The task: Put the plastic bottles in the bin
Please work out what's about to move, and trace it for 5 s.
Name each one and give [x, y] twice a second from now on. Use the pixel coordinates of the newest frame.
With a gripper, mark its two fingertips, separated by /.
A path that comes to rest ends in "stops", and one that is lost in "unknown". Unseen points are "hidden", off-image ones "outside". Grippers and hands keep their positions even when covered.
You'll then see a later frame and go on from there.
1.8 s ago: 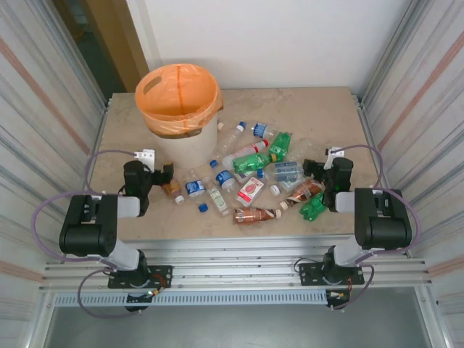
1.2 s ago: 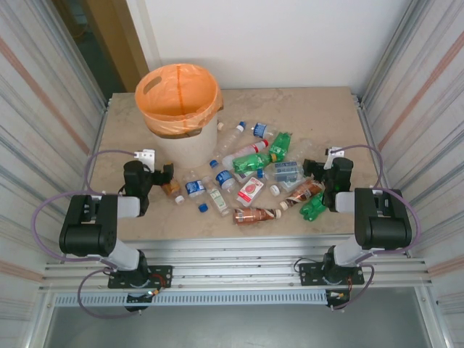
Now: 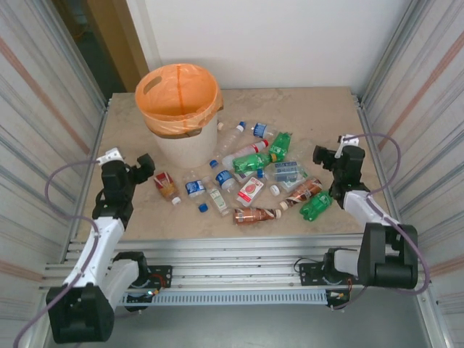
amber tea bottle with red label: [168, 187] [168, 187] [168, 187] [167, 189] [159, 182] [155, 170] [163, 132] [169, 104] [174, 81] hidden hidden
robot's left gripper: [122, 169]/[145, 157] [148, 195]/[170, 184] [152, 194]/[174, 183] [154, 193]/[172, 184] [156, 192]/[167, 186] [146, 167]/[160, 161] [155, 123]/[171, 121] [156, 69]/[174, 68] [166, 80]/[181, 80] [165, 83]/[185, 83] [163, 84]/[189, 84]
robot's right gripper: [322, 147]/[347, 152] [328, 147]/[353, 155] [326, 148]/[351, 155] [322, 148]/[348, 155] [321, 147]/[347, 154] [321, 148]/[347, 154] [325, 146]/[351, 153] [331, 151]/[357, 164] [329, 180]/[352, 197] [324, 194]/[344, 213] [318, 197]/[334, 215]

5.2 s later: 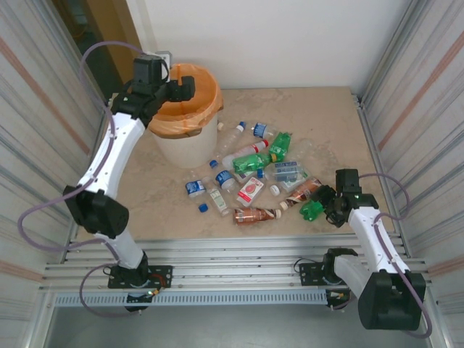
green bottle with yellow cap: [317, 205] [319, 206] [321, 207] [313, 199] [292, 177] [271, 155] [241, 142] [224, 143] [222, 140] [218, 137] [200, 114]
robot's left gripper: [160, 83]/[188, 83] [168, 96]/[198, 100] [169, 108]/[198, 111] [169, 109]/[198, 112] [170, 110]/[198, 112] [178, 110]/[204, 112] [206, 121]/[225, 127] [213, 119]/[226, 123] [214, 123]/[222, 124] [213, 122]/[220, 124] [189, 90]/[198, 91]
robot's right gripper: [316, 198]/[331, 214] [314, 199]/[326, 213] [313, 202]/[325, 215] [317, 204]/[327, 214] [325, 187]/[335, 197] [281, 164]/[294, 163] [230, 149]/[242, 142] [216, 153]/[227, 144] [213, 150]/[223, 142] [209, 153]/[225, 139] [225, 147]/[248, 134]

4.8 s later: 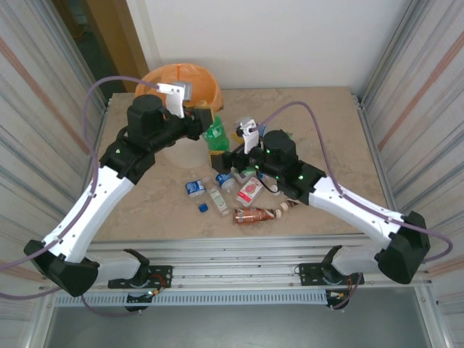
green bottle with yellow cap: [214, 132] [179, 87] [181, 93] [183, 99] hidden hidden hidden hidden hidden hidden hidden
robot's left gripper: [204, 108]/[212, 110] [162, 62]/[171, 62] [169, 67]/[178, 67] [176, 79]/[185, 80] [172, 82]/[188, 83] [165, 83]/[192, 82] [164, 93]/[192, 92] [168, 123]/[194, 122] [168, 129]/[192, 126] stops
robot's right gripper: [211, 152]/[232, 136] [268, 135]/[293, 137] [300, 161]/[324, 174] [304, 186]/[326, 201] [298, 190]/[319, 206] [298, 188]/[318, 204] [296, 189]/[315, 203] [290, 192]/[306, 203] [291, 198]/[306, 209] [296, 202]/[306, 209] [298, 202]/[307, 208]

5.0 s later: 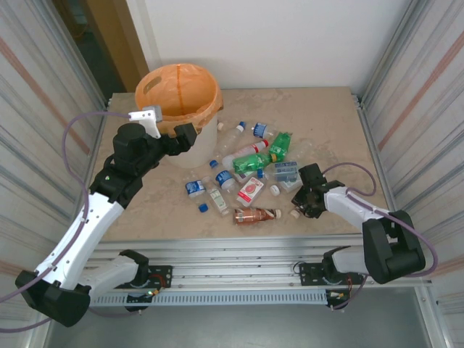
brown coffee bottle: [308, 197] [315, 184] [280, 153] [242, 134] [230, 131] [226, 132] [213, 121] [195, 102] [178, 83] [179, 90] hidden
robot's left gripper: [168, 128]/[192, 126] [170, 130]/[194, 127] [184, 128]/[205, 128] [211, 126]/[229, 133] [219, 127]/[234, 135] [225, 128]/[233, 132] [212, 113]/[221, 116] [173, 70]/[187, 71] [170, 73]/[184, 73] [173, 86]/[187, 86] [168, 86]/[191, 86]
robot's right gripper: [298, 202]/[307, 208] [305, 187]/[314, 191] [271, 164]/[280, 162] [231, 150]/[237, 145] [221, 153]/[226, 147] [219, 154]/[223, 148] [219, 155]/[234, 140] [236, 159]/[257, 146] [249, 173]/[273, 161] [246, 204]/[267, 187] [246, 219]/[265, 201]

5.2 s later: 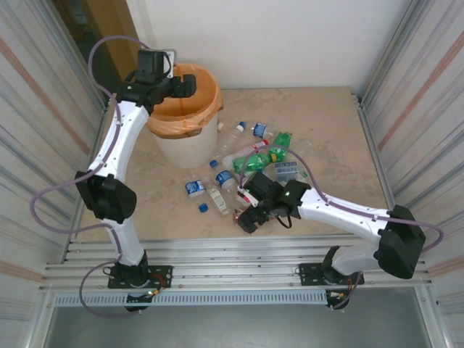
brown coffee bottle: [256, 215] [256, 215] [257, 216] [257, 217] [257, 217] [254, 215] [251, 193] [247, 159] [239, 141] [231, 123] [227, 121]
robot's left gripper: [166, 82]/[190, 83] [170, 96]/[198, 99] [163, 128]/[190, 130] [160, 129]/[187, 130] [157, 128]/[185, 129] [156, 128]/[183, 129] [156, 130]/[184, 130] [160, 141]/[186, 142] [212, 154]/[229, 163] [228, 148]/[241, 155] [225, 143]/[238, 148]
robot's right gripper: [245, 221]/[263, 203] [243, 225]/[260, 206] [242, 225]/[259, 206] [243, 224]/[259, 207] [245, 225]/[260, 211] [247, 222]/[257, 213] [240, 197]/[251, 189] [239, 146]/[252, 142] [227, 124]/[237, 124] [217, 120]/[227, 120] [215, 120]/[224, 121]

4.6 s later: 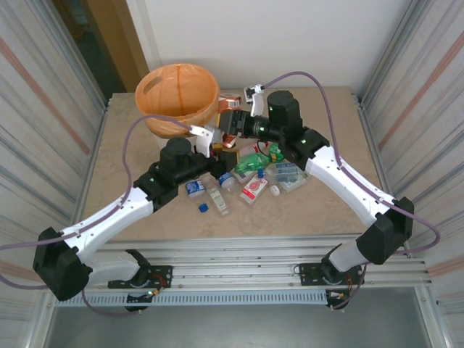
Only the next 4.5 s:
brown coffee bottle: [230, 120] [227, 121] [222, 122] [216, 122] [204, 115] [177, 87] [176, 75] [181, 80] hidden hidden
robot's left gripper: [229, 147]/[239, 152] [223, 140]/[238, 146] [227, 140]/[235, 143] [226, 140]/[233, 143] [210, 138]/[218, 140] [172, 102]/[181, 101] [178, 92]/[187, 91] [174, 98]/[188, 99] [169, 94]/[186, 95] [189, 104]/[217, 113]
robot's right gripper: [217, 119]/[226, 120] [213, 122]/[222, 123] [212, 122]/[222, 122] [211, 122]/[224, 123] [219, 117]/[237, 117] [249, 120]/[271, 122] [285, 138]/[310, 148] [298, 160]/[321, 174] [298, 170]/[319, 185] [305, 168]/[324, 187]

